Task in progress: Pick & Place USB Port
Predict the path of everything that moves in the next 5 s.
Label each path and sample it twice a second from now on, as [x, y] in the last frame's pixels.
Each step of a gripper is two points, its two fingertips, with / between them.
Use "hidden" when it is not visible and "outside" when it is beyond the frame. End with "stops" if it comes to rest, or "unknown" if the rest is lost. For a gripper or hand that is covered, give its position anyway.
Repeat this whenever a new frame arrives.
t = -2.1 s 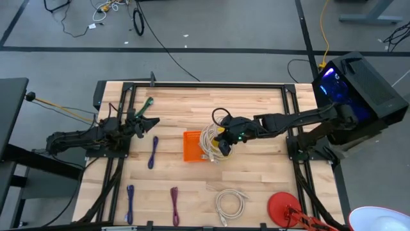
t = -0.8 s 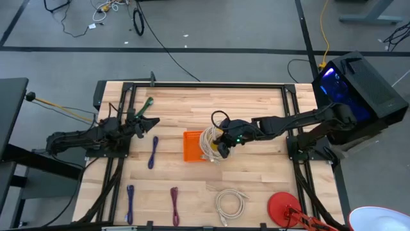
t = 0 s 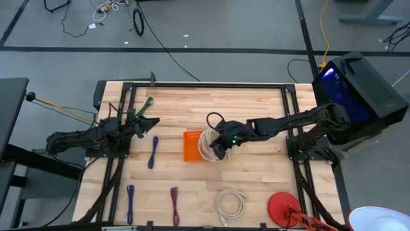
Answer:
white coiled cable: [230, 205] [230, 205] [230, 205] [230, 205] [230, 205] [230, 205] [230, 205] [226, 202] [227, 200] [231, 200] [237, 189]
robot's right gripper: [210, 146]/[211, 144] [207, 141]/[209, 137] [229, 140]/[231, 136] [243, 148]/[246, 144] [239, 174]/[242, 170] [234, 192]/[238, 188] [236, 197]/[239, 193] [231, 196]/[235, 192] [235, 195]/[239, 192] [243, 191]/[244, 191] [247, 181]/[247, 181]

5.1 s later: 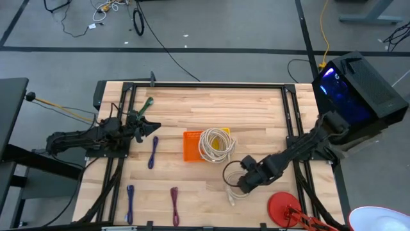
white coiled cable: [239, 186] [239, 161] [235, 142] [219, 143] [216, 143] stops
robot's right gripper: [249, 178]/[249, 178] [258, 154]/[258, 154] [243, 132]/[243, 132] [227, 133]/[227, 133] [225, 132]/[225, 132] [226, 133]/[226, 133] [224, 133]/[224, 133] [224, 135]/[225, 133] [223, 132]/[225, 130] [223, 130]/[224, 129] [220, 122]/[222, 120]

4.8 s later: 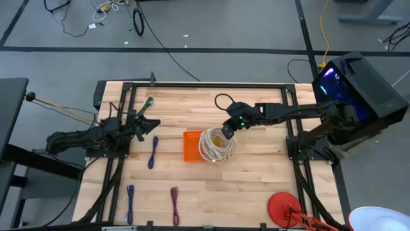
robot's left gripper: [160, 122]/[160, 123] [147, 109]/[148, 110] [145, 106]/[146, 107] [143, 109]/[147, 113] [142, 107]/[147, 111] [141, 108]/[146, 112] [143, 111]/[146, 113] [141, 114]/[145, 118] [135, 114]/[140, 119] [137, 119]/[137, 120] [145, 115]/[145, 115]
robot's right gripper: [223, 124]/[225, 123] [217, 122]/[219, 121] [217, 124]/[218, 123] [217, 129]/[218, 127] [216, 131]/[217, 130] [218, 134]/[219, 132] [224, 129]/[225, 128] [225, 134]/[226, 132] stops

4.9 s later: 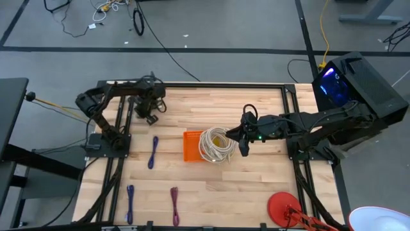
green bundled cable: [146, 107] [167, 105] [183, 126] [186, 132] [190, 139] [194, 142] stops
robot's left gripper: [141, 118]/[142, 118] [162, 117]/[162, 117] [178, 140]/[178, 140] [189, 146]/[189, 146] [192, 153]/[192, 153] [194, 153]/[194, 153] [194, 153]/[196, 153] [182, 145]/[184, 145] [151, 147]/[155, 147] [148, 150]/[154, 151] [150, 155]/[156, 156]
robot's right gripper: [226, 136]/[227, 133] [226, 129]/[227, 127] [229, 124]/[230, 122] [237, 120]/[238, 118] [238, 121]/[239, 118] [238, 121]/[239, 118] [238, 121]/[239, 118] [239, 122]/[240, 120] [239, 119]/[240, 116] stops

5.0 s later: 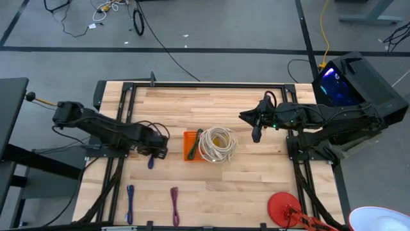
purple bundled cable: [153, 153] [152, 155] [166, 144] [180, 138] [192, 135] [192, 137] [193, 137] [194, 139] [194, 142] stops
robot's left gripper: [150, 155]/[156, 156] [152, 158]/[153, 158] [166, 147]/[167, 148] [178, 133]/[178, 134] [193, 138]/[193, 139] [193, 140]/[194, 140] [194, 139]/[195, 140] [193, 139]/[196, 141] [191, 151]/[194, 154] [174, 159]/[179, 161] [158, 178]/[162, 180]

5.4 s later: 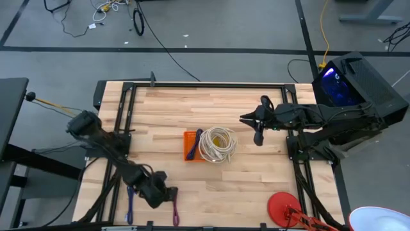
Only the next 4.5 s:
maroon bundled cable: [175, 206] [175, 206] [175, 205] [176, 192] [176, 175] [178, 141] [188, 138] [196, 142] stops
robot's left gripper: [166, 199]/[171, 200] [173, 202]/[178, 202] [175, 201]/[180, 202] [178, 203]/[179, 203] [177, 172]/[178, 172] [178, 139]/[179, 140] [186, 134]/[186, 135] [197, 142]/[198, 142] [196, 141]/[200, 143] [194, 134]/[200, 136]

